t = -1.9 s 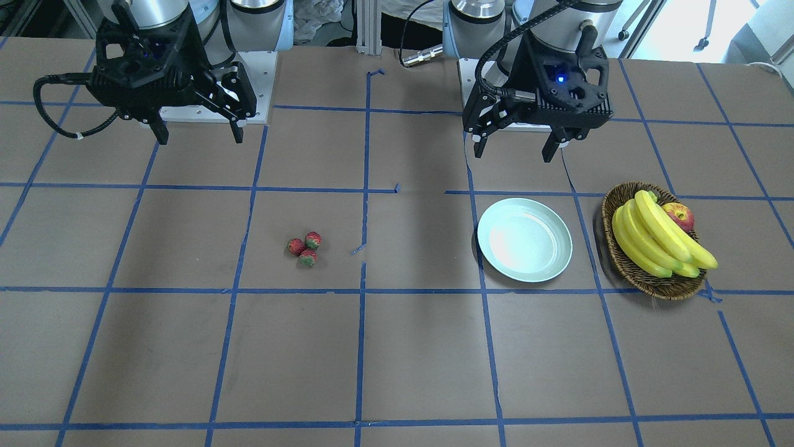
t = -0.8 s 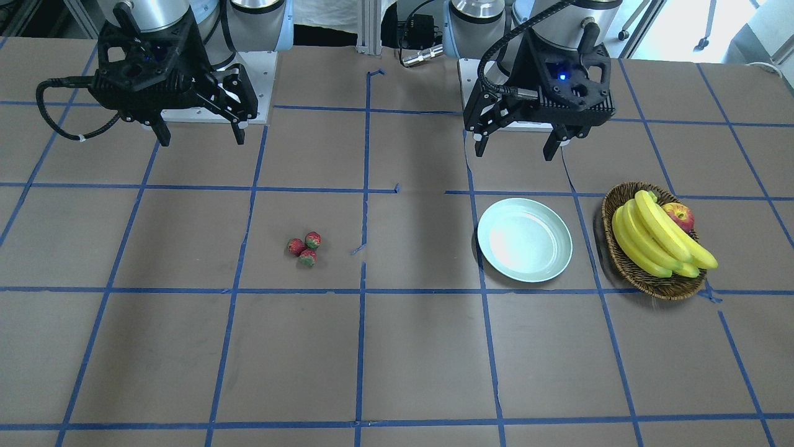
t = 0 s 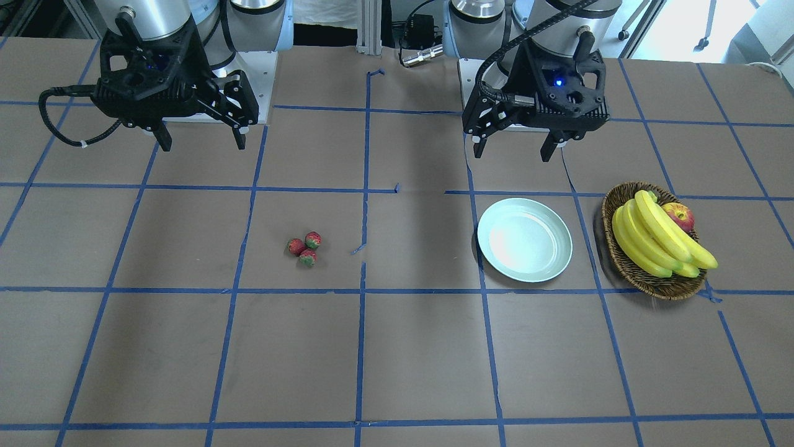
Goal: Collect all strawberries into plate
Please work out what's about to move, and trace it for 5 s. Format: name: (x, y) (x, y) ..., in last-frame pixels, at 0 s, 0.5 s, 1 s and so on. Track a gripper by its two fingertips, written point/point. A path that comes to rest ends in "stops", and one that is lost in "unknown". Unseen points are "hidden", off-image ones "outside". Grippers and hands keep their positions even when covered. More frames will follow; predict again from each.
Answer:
red strawberry: (295, 246) (295, 246) (295, 246) (295, 246) (295, 246) (295, 246) (295, 246) (295, 246) (295, 246) (294, 247) (335, 236)
robot's right gripper: (241, 146)/(172, 147) (250, 169)/(185, 171) (273, 220)/(220, 221) (288, 248)/(249, 233) (285, 261)/(271, 226) (287, 266)/(289, 227) (288, 267)/(293, 228) (291, 264)/(296, 230) (295, 260)/(298, 235) (284, 261)/(286, 246) (342, 241)/(340, 227)

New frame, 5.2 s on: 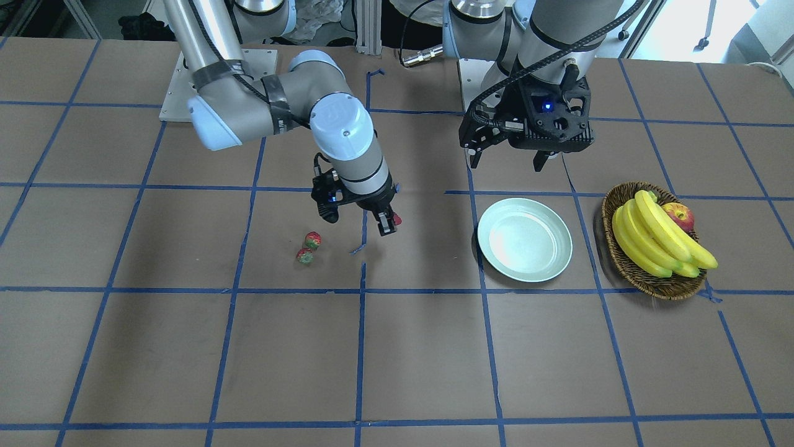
red strawberry: (395, 220) (411, 230) (411, 236) stops
red strawberry: (313, 240) (313, 240) (313, 240) (313, 240) (312, 240) (311, 240) (325, 245) (357, 255) (380, 262) stops
robot's right gripper: (387, 230)/(384, 216) (414, 236)/(409, 222) (393, 248)/(379, 217) (344, 253)/(317, 224) (327, 242)/(292, 221) (320, 240)/(299, 227) (330, 245)/(319, 238) (374, 257)/(365, 249) (392, 264)/(381, 255) (384, 265)/(352, 243) (321, 268)/(288, 242)

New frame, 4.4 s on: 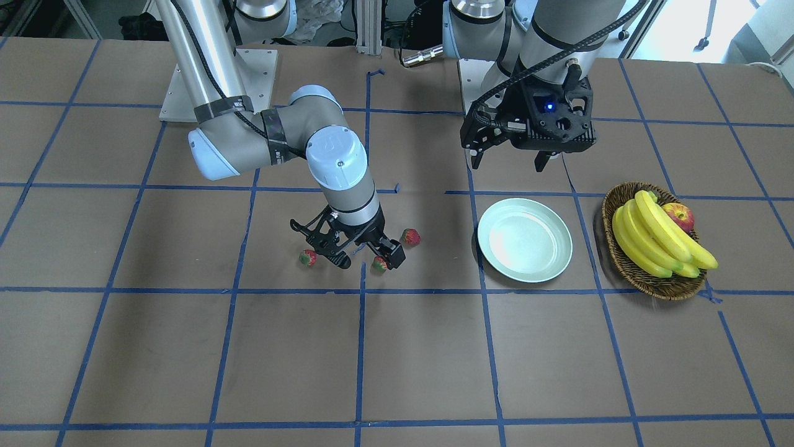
red strawberry: (308, 258) (308, 258) (308, 258) (308, 259) (308, 259) (349, 259) (398, 259) (431, 260) (438, 263) stops
robot's right gripper: (391, 265)/(362, 244) (326, 269)/(292, 243) (316, 265)/(284, 239) (318, 265)/(297, 247) (318, 265)/(307, 256) (384, 256)/(372, 247) (435, 256)/(423, 249) (442, 266)/(419, 255) (419, 256)/(376, 245) (303, 243)/(258, 234) (243, 230)/(193, 219)

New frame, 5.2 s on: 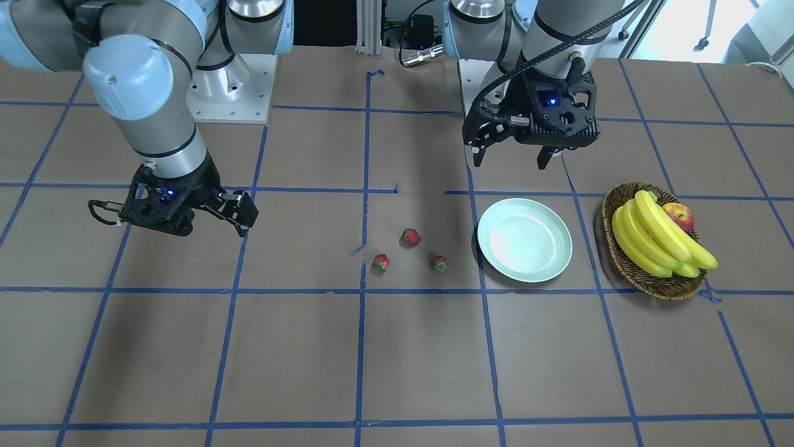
robot's left gripper: (536, 165)/(478, 163) (536, 165)/(478, 164) (535, 166)/(477, 164) (536, 166)/(478, 164) (534, 169)/(477, 167) (517, 197)/(465, 197) (485, 237)/(443, 236) (461, 259)/(426, 259) (452, 264)/(424, 264) (445, 267)/(432, 267) (483, 253)/(469, 251)
robot's right gripper: (223, 194)/(168, 181) (210, 171)/(152, 157) (202, 180)/(139, 174) (193, 178)/(126, 173) (192, 168)/(125, 163) (203, 168)/(137, 165) stops

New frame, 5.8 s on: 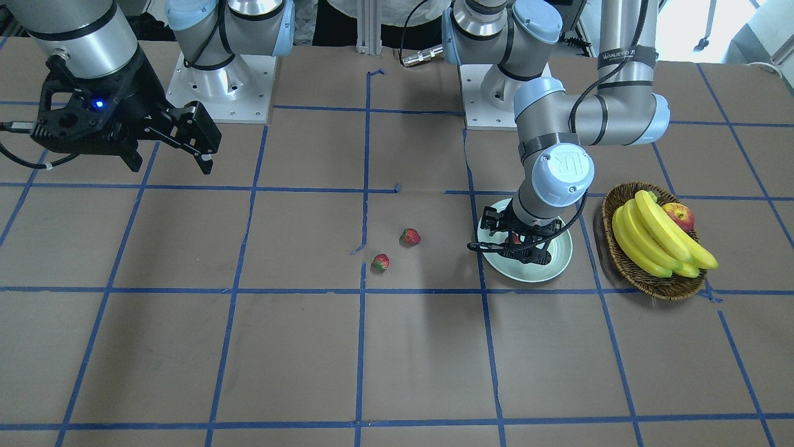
red strawberry: (411, 237) hidden hidden (411, 237) (411, 237) hidden hidden (514, 235) hidden hidden (512, 243)
red strawberry: (516, 241) (524, 243) (532, 245) (532, 245) (532, 245) (532, 245) (532, 245) hidden hidden hidden (532, 245)
robot's left gripper: (524, 237)/(492, 232) (472, 237)/(430, 239) (432, 227)/(395, 232) (426, 232)/(396, 236) (424, 234)/(398, 238) (427, 237)/(411, 239) (485, 236)/(468, 236) (518, 230)/(501, 229) (534, 234)/(492, 232) (483, 238)/(440, 245) (426, 256)/(385, 267)

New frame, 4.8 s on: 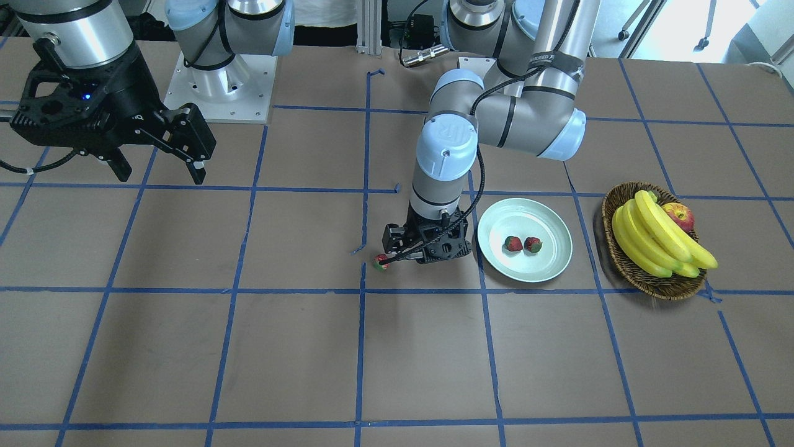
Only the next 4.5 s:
red strawberry: (381, 263) hidden hidden hidden hidden hidden hidden (493, 230) stops
robot's left gripper: (443, 248)/(401, 256) (403, 265)/(364, 277) (396, 262)/(368, 268) (398, 265)/(383, 267) (483, 248)/(468, 248) (518, 228)/(485, 228) (516, 232)/(466, 234) (531, 209)/(472, 205) (557, 179)/(494, 176) (551, 167)/(490, 163)
robot's right gripper: (199, 180)/(130, 177) (199, 180)/(130, 177) (202, 181)/(133, 179) (202, 182)/(133, 179) (202, 182)/(133, 179) (201, 181)/(133, 179) (200, 179)/(131, 177) (201, 177)/(132, 175) (222, 170)/(151, 170) (232, 160)/(162, 162)

